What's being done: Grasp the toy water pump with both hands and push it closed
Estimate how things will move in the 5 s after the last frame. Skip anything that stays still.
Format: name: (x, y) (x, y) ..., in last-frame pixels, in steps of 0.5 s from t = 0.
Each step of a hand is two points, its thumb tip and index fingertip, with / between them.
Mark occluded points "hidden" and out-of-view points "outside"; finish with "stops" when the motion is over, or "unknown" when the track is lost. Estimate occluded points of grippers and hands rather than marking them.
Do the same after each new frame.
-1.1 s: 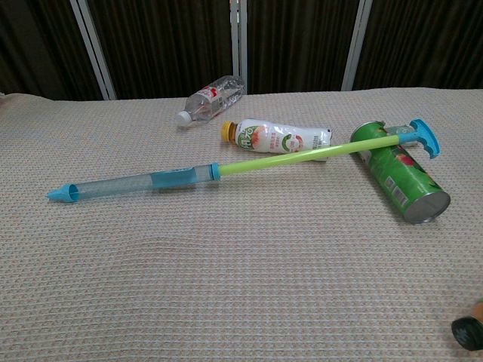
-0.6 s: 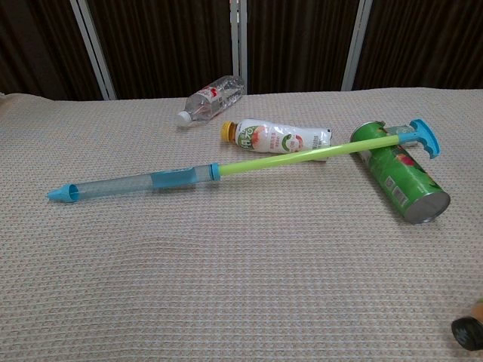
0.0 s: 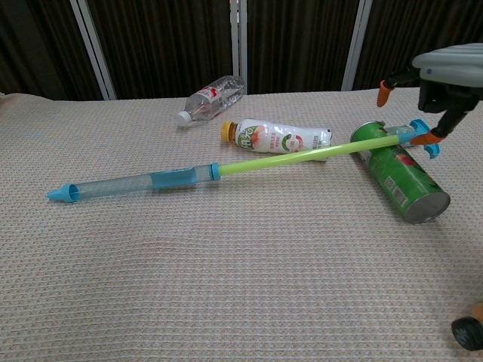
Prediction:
blue and green toy water pump: (243, 166) (243, 166) (243, 166) (243, 166) (243, 165) (239, 165) (245, 162) (249, 160) (253, 158) (259, 156) (260, 146)
left hand: outside outside outside outside outside outside (21, 193)/(51, 144) (79, 193)/(98, 166) (106, 197)/(123, 175) (114, 191)/(125, 180) (113, 181)/(125, 170)
right hand: (411, 142)/(380, 106) (389, 138)/(374, 121) (398, 142)/(386, 127) (402, 145)/(392, 132) (401, 144)/(395, 134) (398, 142)/(392, 132) (405, 138)/(398, 127) (409, 133)/(402, 124) (413, 129)/(406, 120) (418, 124)/(411, 115) (419, 119)/(411, 109)

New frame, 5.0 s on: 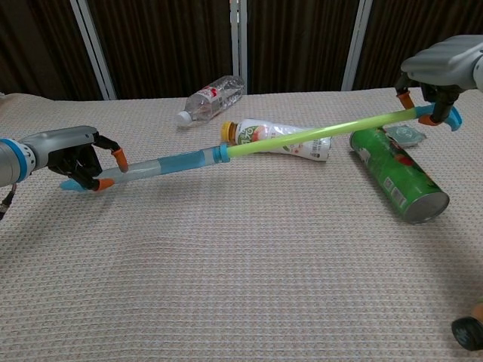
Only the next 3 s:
blue and green toy water pump: (260, 146) (263, 135) (261, 132) (249, 135) (243, 161) (244, 198) (244, 198)
left hand: (113, 181)/(125, 170) (135, 165)/(147, 154) (157, 154)/(168, 143) (175, 147)/(184, 138) (174, 151)/(179, 145) (125, 147)/(129, 117) (76, 130)/(86, 58)
right hand: (419, 119)/(411, 109) (381, 121)/(373, 110) (341, 128)/(333, 116) (314, 133)/(306, 120) (317, 138)/(295, 103) (392, 128)/(345, 54) (466, 104)/(417, 21)

